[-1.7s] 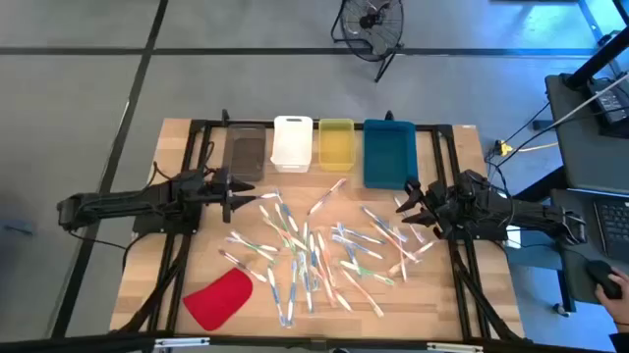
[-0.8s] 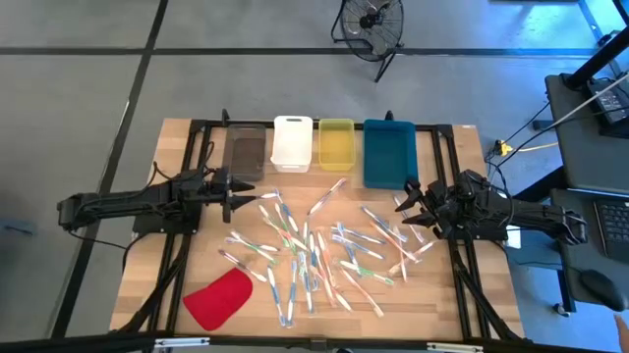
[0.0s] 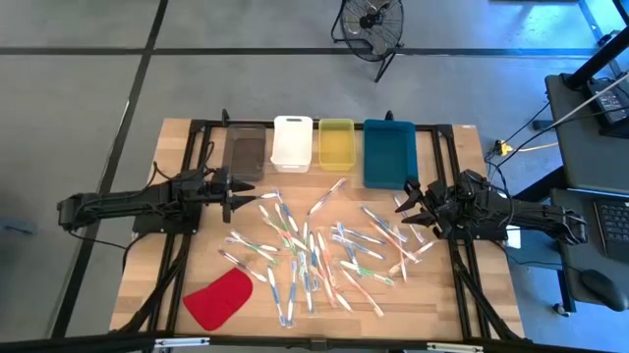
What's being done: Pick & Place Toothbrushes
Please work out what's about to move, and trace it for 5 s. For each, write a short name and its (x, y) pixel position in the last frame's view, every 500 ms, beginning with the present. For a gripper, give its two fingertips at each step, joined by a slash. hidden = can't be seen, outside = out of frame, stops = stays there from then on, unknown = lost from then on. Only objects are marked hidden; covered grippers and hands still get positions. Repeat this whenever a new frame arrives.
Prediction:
robot's right gripper: (401, 221)/(395, 212) (401, 220)/(396, 213) (402, 218)/(397, 210) (407, 201)/(402, 189) (404, 183)/(402, 169) (396, 188)/(397, 179) (387, 196)/(388, 190) (379, 211)/(379, 206) (382, 202)/(384, 196) (392, 205)/(394, 202) (394, 213)/(400, 206)

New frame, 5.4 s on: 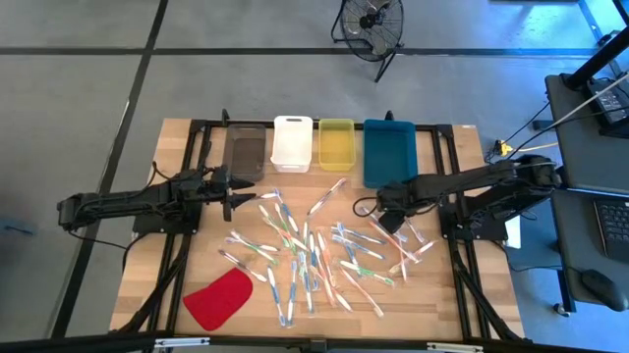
purple and white toothbrush: (410, 219) (410, 219) (410, 219) (410, 221) (405, 217) (393, 202) (380, 186) (382, 160) (391, 133) (388, 146) (392, 141)
robot's right gripper: (395, 217)/(404, 208) (402, 219)/(410, 210) (403, 219)/(410, 213) (404, 218)/(405, 217) (396, 217)/(397, 216) (380, 205)/(381, 204) (371, 186)/(372, 185) (371, 157)/(372, 156) (389, 130)/(390, 129) (384, 143)/(386, 142) (387, 138)/(388, 138)

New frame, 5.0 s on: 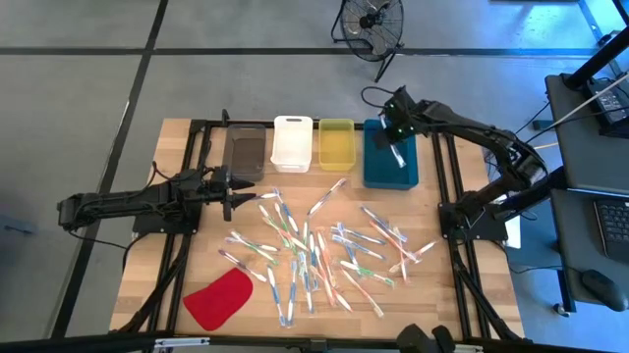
purple and white toothbrush: (392, 141) (390, 149) (389, 153) (388, 153) (387, 155) stops
robot's left gripper: (255, 186)/(256, 195) (255, 186)/(256, 195) (255, 186)/(256, 195) (255, 186)/(256, 195) (255, 186)/(256, 195) (255, 198)/(254, 208) (256, 202)/(255, 212) (257, 216)/(255, 227) (250, 229)/(248, 241) (245, 239)/(243, 250) (245, 234)/(243, 245)
robot's right gripper: (387, 138)/(388, 138) (384, 149)/(386, 149) (384, 151)/(386, 151) (384, 152)/(386, 151) (382, 153)/(383, 152) (380, 153)/(384, 151) (378, 154)/(385, 150) (375, 150)/(380, 147) (377, 157)/(380, 155) (372, 169)/(374, 166) (365, 171)/(367, 169)

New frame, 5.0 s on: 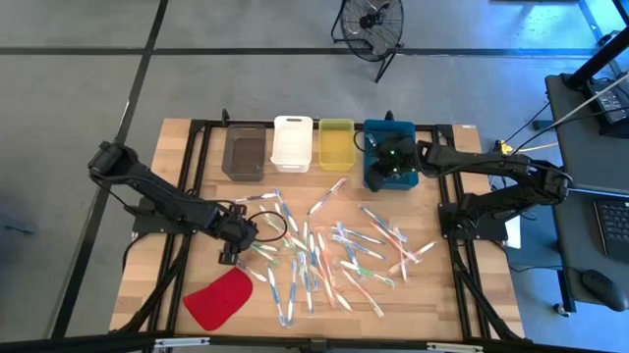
green and white toothbrush: (253, 246) (253, 246) (257, 247) (258, 246) (258, 231) (254, 200) (249, 165) (244, 143) (244, 142) (248, 144) (249, 146)
robot's left gripper: (245, 234)/(243, 245) (245, 234)/(243, 243) (246, 241)/(245, 245) (244, 244)/(244, 245) (244, 234)/(244, 235) (249, 198)/(250, 199) (244, 170)/(244, 170) (238, 157)/(238, 157) (236, 154)/(236, 154) (244, 154)/(244, 154) (241, 157)/(242, 158)
robot's right gripper: (365, 171)/(367, 169) (365, 171)/(367, 168) (365, 171)/(367, 169) (366, 171)/(367, 169) (365, 177)/(367, 175) (362, 184)/(363, 183) (360, 193)/(360, 192) stops

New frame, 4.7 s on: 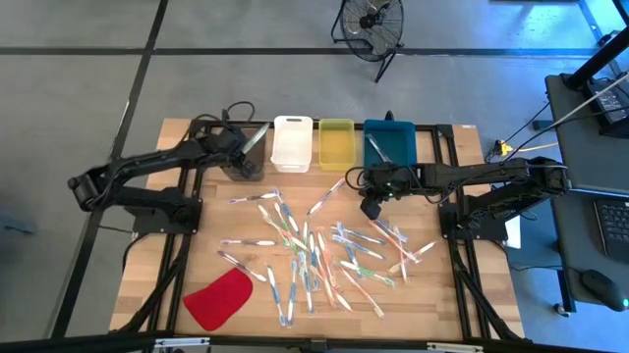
green and white toothbrush: (249, 145) (249, 146) (248, 151) (247, 155) stops
orange and white toothbrush: (394, 242) (394, 242) (394, 242) (394, 242) (394, 242) (394, 242) (394, 242) (394, 242) (394, 242) (390, 240) (378, 235)
robot's left gripper: (243, 156)/(243, 157) (240, 158)/(241, 158) (240, 159)/(243, 161) (238, 156)/(245, 162) (246, 153)/(253, 159) (261, 177)/(265, 184) (264, 199)/(267, 207) (264, 206)/(267, 215) stops
robot's right gripper: (359, 194)/(360, 192) (359, 193)/(359, 193) (359, 195)/(360, 193) (358, 203)/(358, 203) (353, 221)/(353, 221) (373, 229)/(373, 228) (391, 238)/(391, 238) stops

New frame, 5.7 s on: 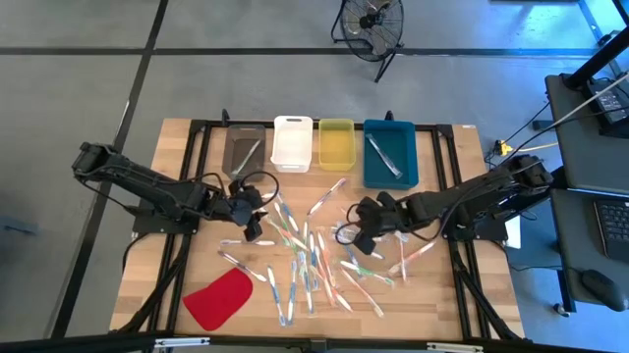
orange and white toothbrush: (363, 228) (349, 197) (336, 160) (340, 131) (347, 113) (348, 108) (337, 117) (333, 129) (333, 133) (334, 137) (334, 141)
robot's right gripper: (356, 224)/(357, 222) (338, 194)/(339, 193) (330, 157)/(331, 156) (335, 128)/(337, 127) (342, 109)/(343, 108) (344, 107)/(345, 106) (334, 119)/(335, 118) (332, 133)/(333, 133) (331, 139)/(332, 138) stops

